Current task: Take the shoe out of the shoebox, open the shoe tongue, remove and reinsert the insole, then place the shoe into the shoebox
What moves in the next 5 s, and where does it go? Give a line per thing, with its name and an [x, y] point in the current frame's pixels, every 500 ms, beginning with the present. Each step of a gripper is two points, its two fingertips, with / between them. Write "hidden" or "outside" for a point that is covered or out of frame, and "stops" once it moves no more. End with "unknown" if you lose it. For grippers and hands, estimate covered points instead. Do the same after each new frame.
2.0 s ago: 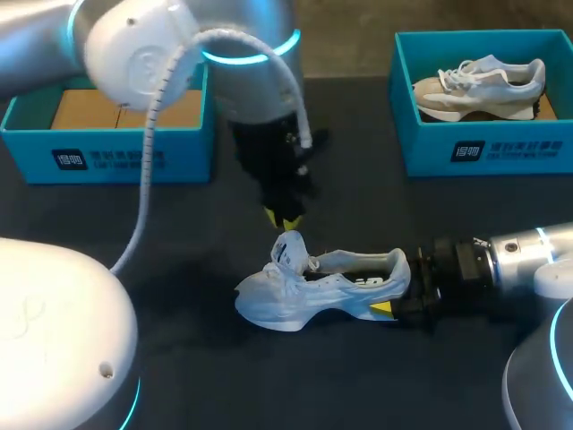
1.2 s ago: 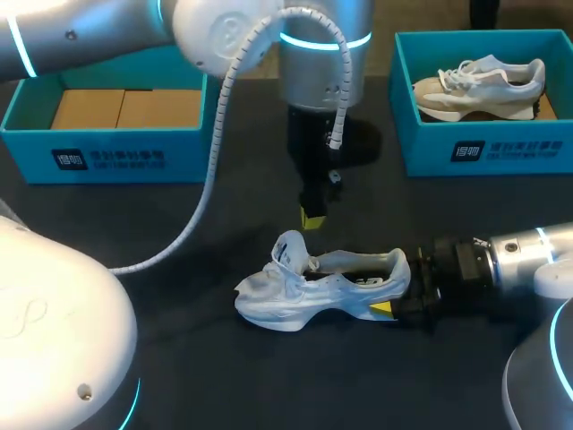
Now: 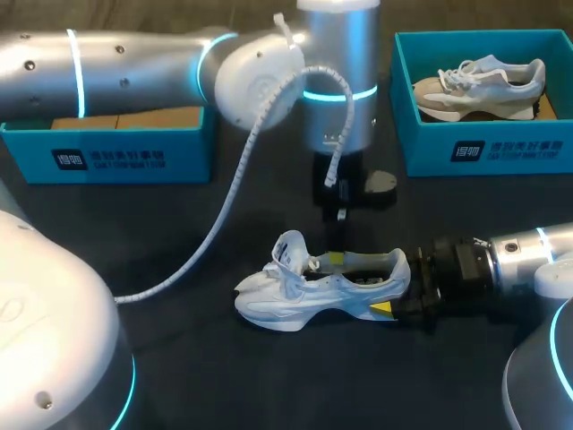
blue and black insole: [326, 288] [326, 288] [326, 288] hidden hidden hidden hidden hidden [326, 281] [326, 279] [327, 275]
robot's left gripper: [336, 262]/[336, 262] [339, 279]/[339, 279] [335, 293]/[335, 294] [331, 304]/[331, 304] [334, 298]/[333, 308] [334, 293]/[335, 307] [334, 285]/[334, 296] [335, 288]/[336, 290] [329, 277]/[329, 279] [328, 277]/[327, 278] [332, 270]/[331, 272]

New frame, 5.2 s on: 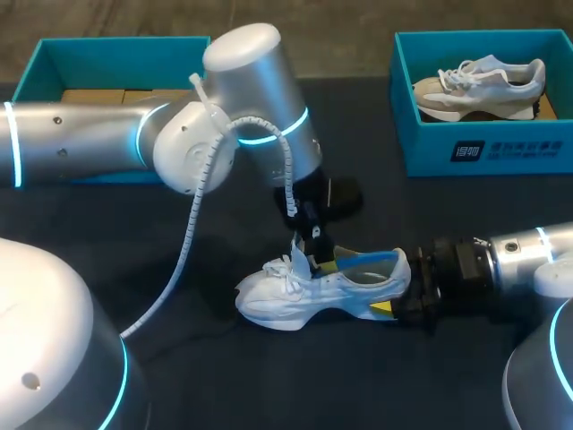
robot's left gripper: [331, 267]/[331, 269] [330, 263]/[330, 264] [339, 249]/[340, 268] [348, 250]/[351, 276] [356, 253]/[360, 279] [364, 258]/[370, 281] [368, 261]/[368, 263] [373, 253]/[374, 255] [373, 251]/[379, 268] [370, 254]/[375, 269] [373, 258]/[374, 261]

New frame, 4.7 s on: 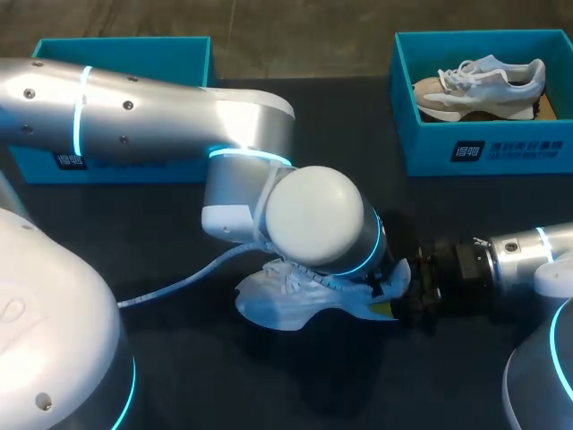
blue and black insole: hidden hidden [357, 251] [368, 236] [373, 222] [373, 205] [372, 184] [368, 164] [357, 147] [342, 134] [323, 132]
robot's left gripper: [371, 255]/[374, 263] [377, 255]/[378, 258] [393, 231]/[394, 234] [414, 212]/[415, 215] [427, 198]/[427, 201] [411, 199]/[411, 202] [423, 164]/[424, 166] [394, 123]/[395, 124] [377, 109]/[377, 111] [352, 91]/[352, 93] [323, 87]/[322, 89]

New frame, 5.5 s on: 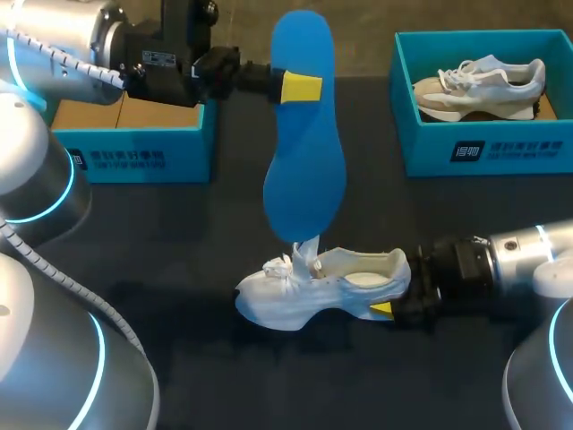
robot's right gripper: [371, 307]/[368, 272] [383, 309]/[381, 269] [401, 301]/[397, 260] [395, 297]/[394, 254] [393, 297]/[395, 254] [378, 293]/[376, 250] [374, 292]/[370, 249] [369, 279]/[364, 237] [356, 272]/[351, 232] [347, 282]/[344, 243] [347, 272]/[346, 261]

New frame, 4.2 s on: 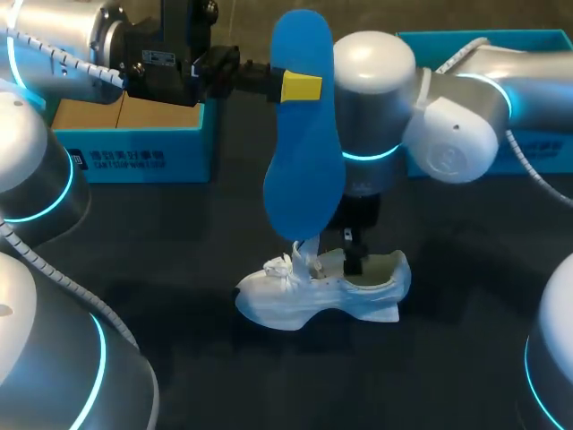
white sneaker: [323, 290] [323, 290] [323, 287] [323, 274] [326, 268] [329, 263] [330, 263] [332, 267] [334, 271] [333, 273] [332, 275]
robot's right gripper: [351, 275]/[347, 235] [347, 278]/[345, 250] [347, 268]/[347, 267] [352, 263]/[352, 261] [357, 260]/[358, 259] [354, 256]/[355, 255] [361, 269]/[363, 268] [358, 272]/[360, 272] [354, 286]/[356, 286] [350, 296]/[352, 296] [351, 295]/[352, 295]

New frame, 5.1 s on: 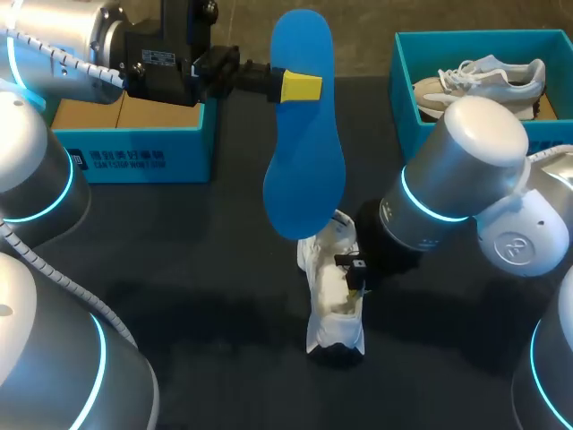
blue and black insole: [304, 131] [304, 131] [304, 131] [304, 131] [297, 97] [292, 90] [287, 96] [281, 104] [277, 117] [275, 135] [296, 164]
robot's left gripper: [320, 87]/[319, 88] [320, 87]/[319, 88] [320, 87]/[319, 88] [320, 87]/[319, 88] [314, 66]/[313, 69] [309, 70]/[308, 74] [303, 67]/[302, 72] [299, 86]/[299, 91] [286, 124]/[286, 128] [286, 139]/[285, 142] [308, 179]/[307, 181]
robot's right gripper: [350, 294]/[352, 294] [334, 287]/[362, 289] [352, 259]/[391, 270] [378, 251]/[408, 267] [396, 225]/[415, 252] [406, 221]/[419, 252] [406, 195]/[415, 227] [410, 191]/[416, 224] stops

